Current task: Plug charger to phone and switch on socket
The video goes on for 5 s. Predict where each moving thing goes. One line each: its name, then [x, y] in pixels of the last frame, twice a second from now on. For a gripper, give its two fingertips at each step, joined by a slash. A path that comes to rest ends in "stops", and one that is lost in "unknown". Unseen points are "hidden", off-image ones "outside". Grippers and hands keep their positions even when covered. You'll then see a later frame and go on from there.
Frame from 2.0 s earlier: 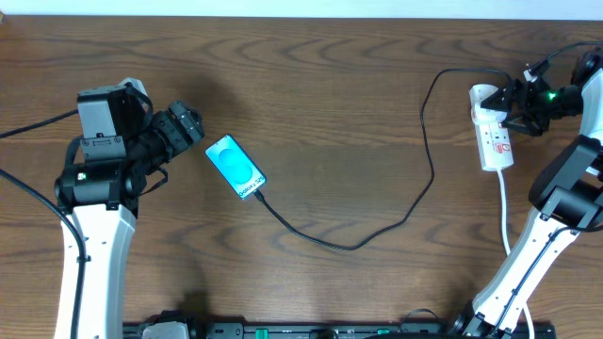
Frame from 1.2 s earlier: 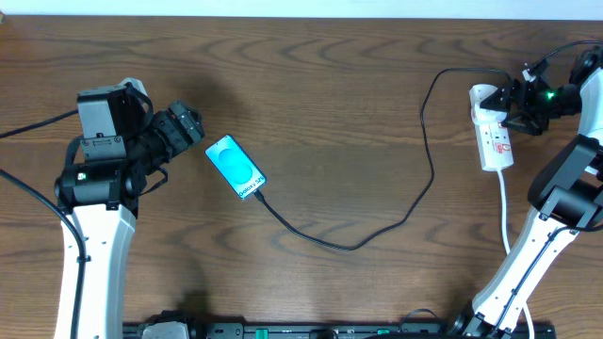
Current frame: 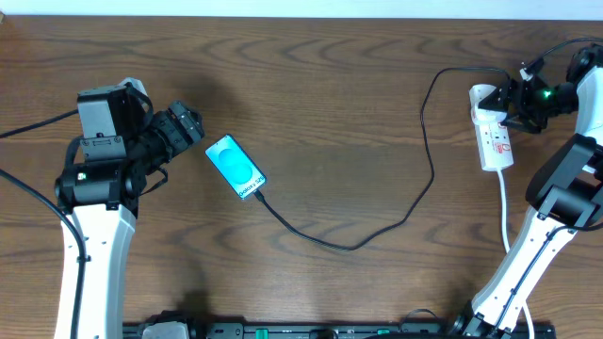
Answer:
robot's right gripper: [478, 107]/[499, 124] [478, 108]/[499, 124] [476, 108]/[498, 124] [476, 108]/[498, 123] [478, 107]/[499, 124] [477, 104]/[500, 124] [487, 110]/[509, 132] [494, 104]/[517, 126] [502, 98]/[528, 120] [509, 94]/[535, 116] [524, 55]/[571, 67]

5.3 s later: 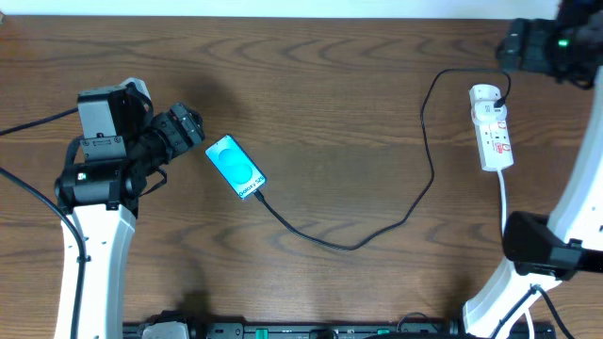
robot's left gripper: [161, 137]/[199, 115] [143, 146]/[185, 125] [132, 149]/[176, 128] [131, 146]/[176, 125] [131, 146]/[176, 125] [131, 146]/[175, 125] [132, 168]/[177, 146] [106, 198]/[156, 173] [97, 240]/[147, 215] [103, 221]/[149, 200] [101, 201]/[146, 184]
robot's right gripper: [495, 52]/[550, 60] [445, 50]/[504, 51] [436, 52]/[497, 52] [436, 47]/[499, 49] stops

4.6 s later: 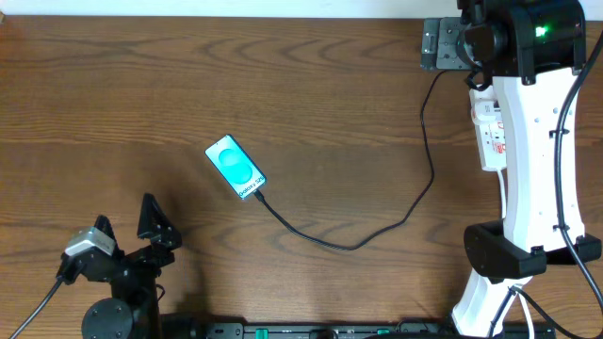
robot's left gripper: [103, 216]/[148, 196] [100, 198]/[145, 181] [107, 190]/[150, 177] [123, 198]/[163, 182] [131, 206]/[170, 189] stops
robot's right gripper: [436, 47]/[500, 48] [436, 47]/[500, 48] [436, 47]/[500, 48] [436, 47]/[500, 48] [436, 47]/[500, 48] [436, 47]/[500, 48] [437, 48]/[501, 47] outside [428, 57]/[494, 53] [442, 136]/[504, 132] [430, 183]/[484, 176]

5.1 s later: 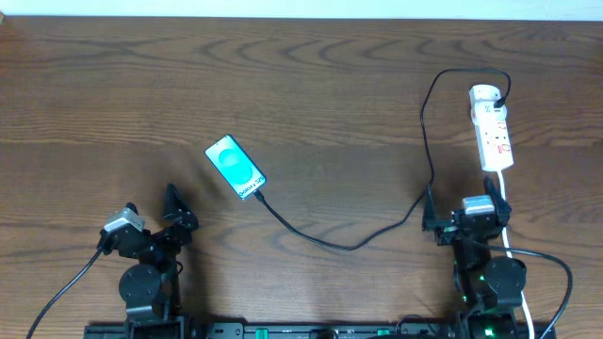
robot's left gripper: [131, 206]/[170, 189] [131, 206]/[170, 189] [131, 206]/[170, 189] [131, 206]/[170, 189] [131, 206]/[170, 189] [131, 206]/[170, 189] [136, 205]/[175, 189] [144, 202]/[183, 189] stops
robot's right gripper: [427, 189]/[481, 182] [428, 198]/[479, 192] [428, 198]/[479, 192] [428, 198]/[479, 192] [442, 195]/[495, 194] [465, 192]/[521, 198] [455, 192]/[510, 194] [441, 193]/[496, 191] stops

